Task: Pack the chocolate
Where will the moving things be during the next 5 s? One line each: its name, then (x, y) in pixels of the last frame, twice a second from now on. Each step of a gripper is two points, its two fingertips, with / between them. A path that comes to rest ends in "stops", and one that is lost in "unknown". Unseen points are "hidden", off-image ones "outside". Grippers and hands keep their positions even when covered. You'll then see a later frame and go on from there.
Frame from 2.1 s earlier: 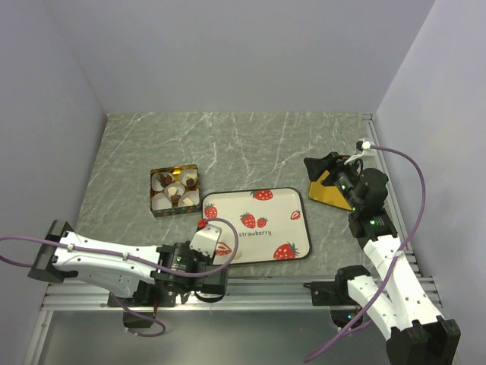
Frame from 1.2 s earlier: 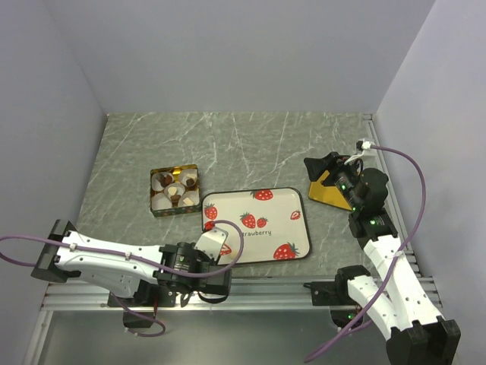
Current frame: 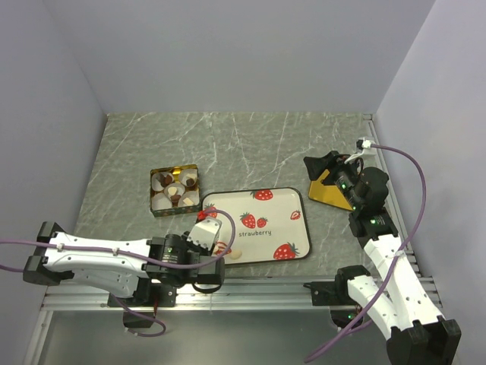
white chocolate piece: (219, 247) hidden hidden hidden hidden hidden (185, 170) (179, 167) (182, 167) (186, 168) hidden
robot's left gripper: (189, 259)/(199, 264) (186, 267)/(196, 272) (188, 273)/(197, 278) (193, 276)/(201, 282) (196, 276)/(201, 279) (201, 252)/(206, 254) (185, 209)/(190, 209) (166, 200)/(172, 199) (171, 195)/(177, 194) (176, 194)/(182, 193) (175, 195)/(185, 194)

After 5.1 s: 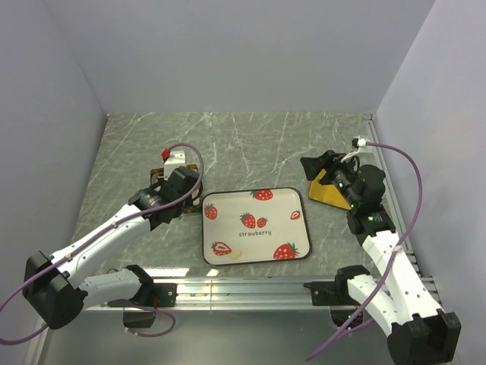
metal tongs: hidden (172, 192) (140, 194) (135, 195) (132, 196) stops
robot's left gripper: (175, 195)/(185, 194) (169, 187)/(178, 186) (135, 182)/(143, 178) (129, 192)/(138, 187) (126, 199)/(136, 193) (124, 203)/(134, 197) (120, 204)/(135, 195) (115, 202)/(136, 188) (124, 187)/(145, 175) (130, 181)/(151, 170) (133, 182)/(154, 172)
robot's right gripper: (302, 158)/(319, 158) (302, 158)/(318, 158) (302, 158)/(318, 158) (302, 158)/(318, 158) (302, 158)/(318, 158) (304, 158)/(321, 158) (305, 159)/(322, 160) (307, 160)/(325, 162) (308, 162)/(326, 166) (306, 171)/(318, 175) (307, 179)/(316, 182)

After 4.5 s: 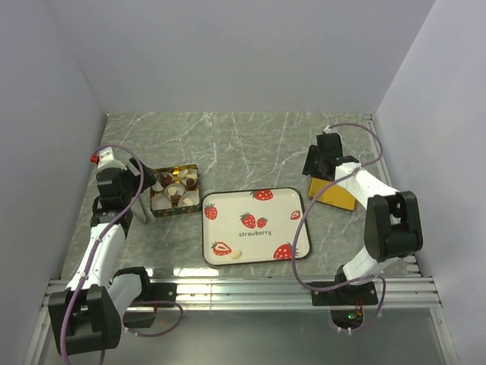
green Christmas tin lid: (334, 189) (335, 188) (336, 187) (333, 170) (286, 151) (249, 151) (236, 158) (228, 167) (221, 175) (216, 174) (211, 173)
robot's left gripper: (130, 181)/(151, 170) (133, 182)/(154, 172) (132, 180)/(154, 170) (133, 180)/(155, 170) (153, 168)/(172, 165) (181, 153)/(193, 164) (199, 147)/(206, 171) (202, 148)/(208, 174) (210, 160)/(211, 183) (204, 188)/(204, 197) (203, 195)/(202, 199)
robot's right gripper: (306, 171)/(318, 175) (307, 179)/(316, 182) (310, 181)/(310, 181) (317, 166)/(317, 166) (276, 152)/(276, 152) (258, 159)/(258, 159) (257, 173)/(257, 173) (258, 186)/(258, 186) (256, 190)/(256, 190) (255, 187)/(255, 187) (247, 174)/(242, 165)

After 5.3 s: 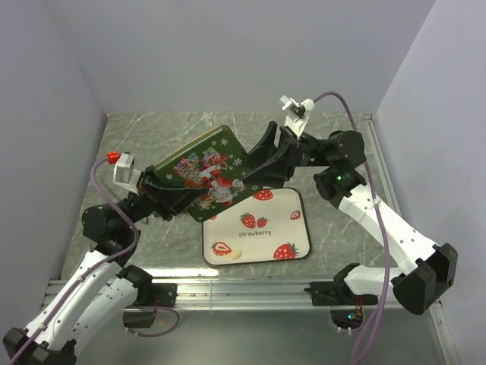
green Christmas tin lid: (208, 173) (210, 171) (212, 169) (218, 164) (217, 163) (206, 167) (202, 168) (201, 171) (200, 174) (197, 177) (195, 179)
robot's left gripper: (207, 184)/(207, 186) (211, 178)/(211, 180) (209, 170)/(213, 181) (192, 173)/(205, 177) (173, 180)/(191, 178) (148, 193)/(166, 181) (143, 194)/(159, 181) (143, 197)/(159, 183) (145, 197)/(162, 184) stops
robot's right gripper: (243, 178)/(237, 165) (237, 173)/(235, 164) (234, 171)/(234, 168) (234, 165)/(234, 164) (228, 157)/(229, 156) (214, 164)/(214, 164) (207, 158)/(208, 158) (207, 163)/(208, 164) (208, 165)/(209, 166) (205, 170)/(207, 171) (206, 176)/(213, 178)

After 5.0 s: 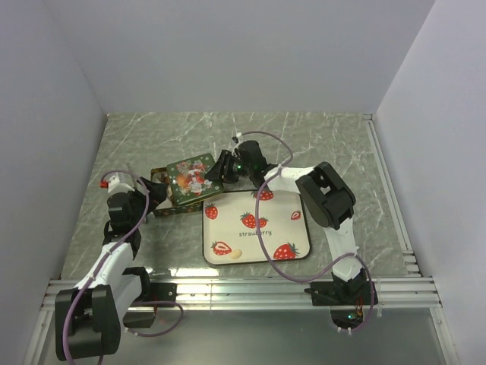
green Christmas tin lid: (194, 179) (192, 183) (188, 186) (182, 186) (177, 186) stops
robot's right gripper: (206, 176)/(213, 178) (205, 185)/(215, 187) (200, 187)/(211, 188) (197, 189)/(208, 189) (192, 186)/(203, 186) (187, 186)/(199, 185) (187, 185)/(199, 184) (188, 184)/(200, 183) (188, 186)/(201, 184) (188, 185)/(201, 183) (192, 187)/(207, 184)

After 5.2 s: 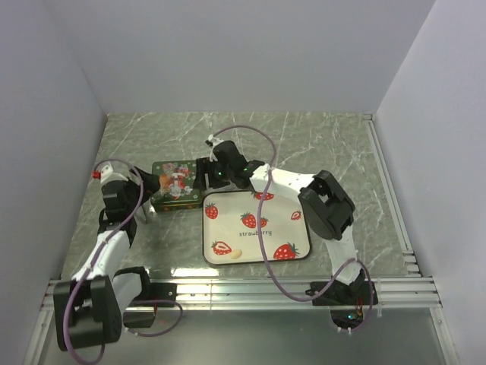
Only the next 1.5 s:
robot's left gripper: (140, 190)/(157, 176) (127, 190)/(146, 176) (120, 178)/(140, 163) (120, 175)/(140, 161)
robot's right gripper: (194, 185)/(209, 182) (248, 162)/(263, 162) (296, 153)/(313, 157) (327, 157)/(348, 164)

